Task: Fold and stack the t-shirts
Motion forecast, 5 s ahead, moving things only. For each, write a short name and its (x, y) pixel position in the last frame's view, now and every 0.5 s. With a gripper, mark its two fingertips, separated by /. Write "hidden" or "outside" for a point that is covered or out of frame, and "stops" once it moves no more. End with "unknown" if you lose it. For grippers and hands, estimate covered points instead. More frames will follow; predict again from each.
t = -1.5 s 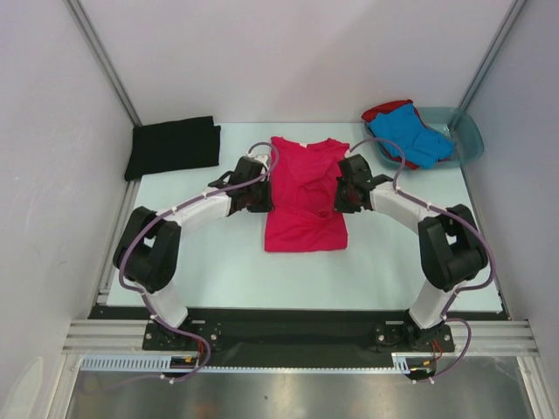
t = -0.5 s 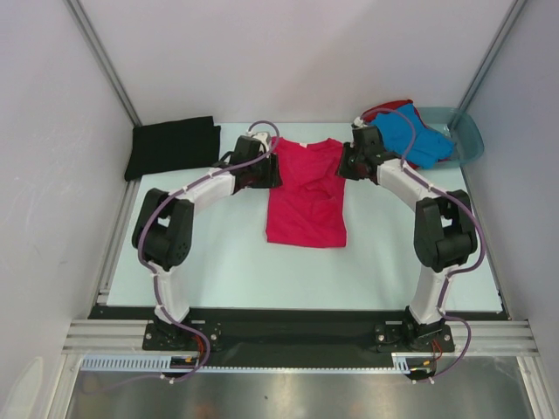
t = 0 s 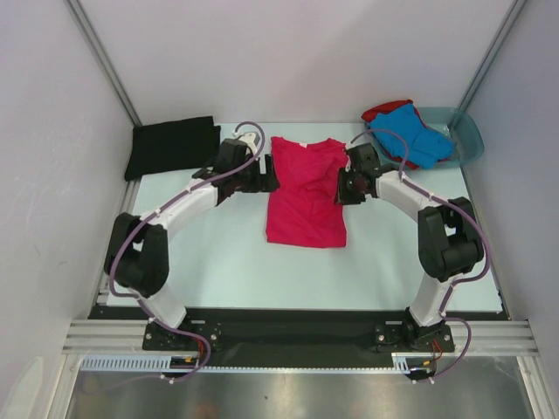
robot's left gripper: (255, 185)/(278, 184) (254, 190)/(278, 189) (255, 191)/(278, 191) (255, 191)/(278, 191) (254, 192)/(278, 192) (254, 194)/(278, 194) (253, 227)/(276, 226) (265, 238)/(283, 235) (274, 237)/(283, 232) (266, 236)/(279, 232) (266, 236)/(276, 233)
robot's right gripper: (336, 202)/(341, 203) (336, 207)/(342, 207) (336, 204)/(336, 204) (339, 199)/(339, 199) (347, 201)/(347, 201) (346, 199)/(352, 199) (344, 212)/(357, 214) (346, 229)/(359, 234) (343, 231)/(353, 237) (339, 228)/(349, 235) (338, 229)/(346, 236)

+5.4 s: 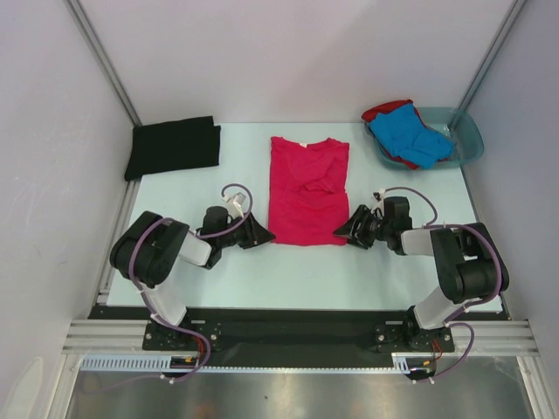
pink t-shirt: (309, 192) (308, 193) (310, 205) (310, 221) (310, 225) (311, 216) (310, 209) (311, 198) stops
robot's left gripper: (270, 237)/(275, 236) (274, 239)/(274, 239) (268, 251)/(268, 251) (270, 277)/(270, 277) (262, 267)/(262, 267) (268, 234)/(268, 234) (275, 194)/(275, 194) (279, 165)/(279, 165) (266, 170)/(287, 166) (265, 162)/(285, 159) (287, 179)/(305, 177)
robot's right gripper: (334, 233)/(341, 239) (339, 242)/(339, 242) (348, 250)/(348, 250) (352, 272)/(352, 272) (349, 270)/(349, 270) (352, 237)/(352, 237) (344, 203)/(344, 203) (343, 178)/(343, 178) (346, 172)/(353, 175) (347, 152)/(354, 154) (330, 176)/(332, 177)

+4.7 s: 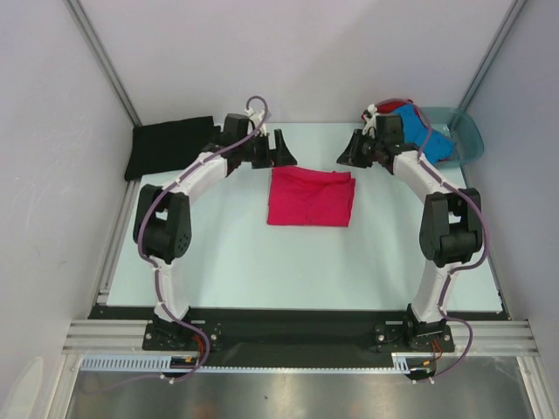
robot's left gripper: (277, 164)/(296, 163) (288, 180)/(306, 177) (293, 177)/(310, 174) (289, 176)/(306, 173) (283, 172)/(301, 169) (277, 177)/(296, 174) (274, 182)/(294, 179) (272, 185)/(292, 183) (273, 182)/(292, 180) (276, 174)/(295, 172) (276, 174)/(295, 173)
robot's right gripper: (338, 161)/(340, 161) (329, 181)/(331, 181) (327, 180)/(329, 180) (331, 156)/(334, 157) (336, 160)/(343, 161) (343, 191)/(353, 193) (340, 198)/(349, 199) (345, 218)/(345, 218) (347, 184)/(360, 186) (345, 176)/(359, 179) (346, 185)/(351, 186)

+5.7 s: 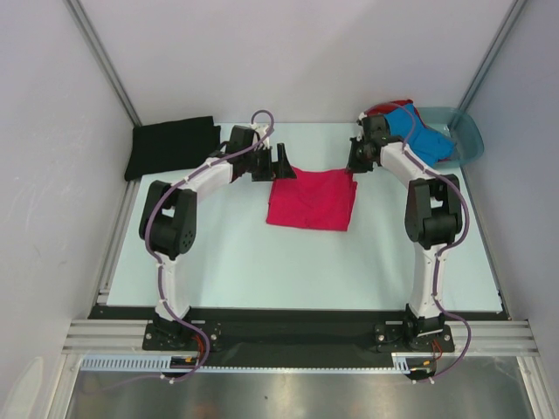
pink t-shirt: (312, 199) (312, 199) (312, 199) (312, 199) (312, 199) (310, 196) (304, 192) stops
robot's left gripper: (275, 178)/(295, 176) (275, 178)/(295, 176) (276, 155)/(295, 154) (268, 170)/(285, 169) (275, 172)/(282, 172) (280, 169)/(280, 169) (263, 164)/(273, 161) (255, 178)/(276, 172) (259, 193)/(280, 187) (275, 199)/(295, 195) (273, 207)/(293, 202)
robot's right gripper: (348, 171)/(348, 171) (352, 175)/(359, 176) (353, 159)/(365, 161) (353, 162)/(365, 163) (353, 162)/(365, 164) (353, 165)/(365, 167) (354, 179)/(366, 180) (342, 188)/(356, 193) (332, 186)/(346, 191) (332, 189)/(332, 189) (340, 180)/(351, 187)

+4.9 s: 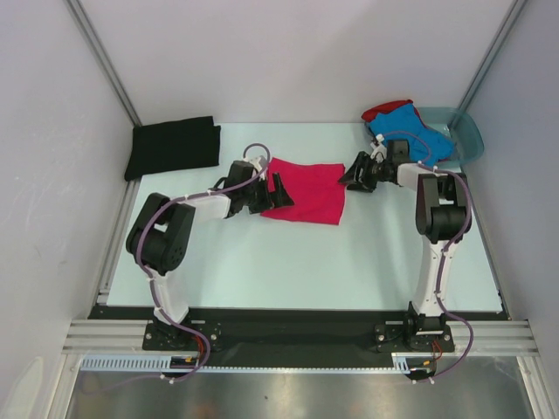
robot's left gripper: (273, 208)/(293, 203) (271, 207)/(292, 202) (269, 206)/(291, 202) (270, 206)/(291, 202) (269, 202)/(290, 199) (268, 202)/(290, 199) (267, 203)/(289, 200) (267, 203)/(289, 200) (264, 203)/(286, 199) (262, 203)/(284, 199) (261, 195)/(283, 191)
robot's right gripper: (339, 182)/(347, 187) (338, 172)/(350, 177) (332, 175)/(342, 179) (334, 174)/(335, 174) (338, 172)/(352, 178) (333, 179)/(347, 184) (330, 174)/(343, 178) (326, 180)/(326, 180) (339, 168)/(339, 168) (332, 164)/(339, 173) (324, 149)/(346, 149)

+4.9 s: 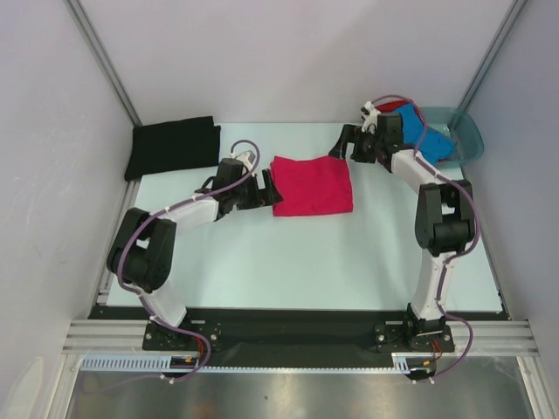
robot's left gripper: (259, 202)/(281, 198) (299, 153)/(313, 151) (297, 178)/(309, 170) (282, 171)/(300, 167) (294, 163)/(310, 164) (303, 206)/(318, 202) (279, 200)/(301, 198) (276, 192)/(298, 191) (274, 195)/(297, 195) (253, 184)/(279, 182) (267, 148)/(297, 148)
robot's right gripper: (330, 154)/(350, 157) (325, 174)/(345, 177) (326, 180)/(343, 186) (329, 186)/(349, 191) (326, 179)/(346, 182) (321, 186)/(340, 189) (323, 177)/(341, 181) (318, 158)/(335, 162) (316, 155)/(333, 155) (317, 141)/(341, 136) (331, 175)/(358, 173)

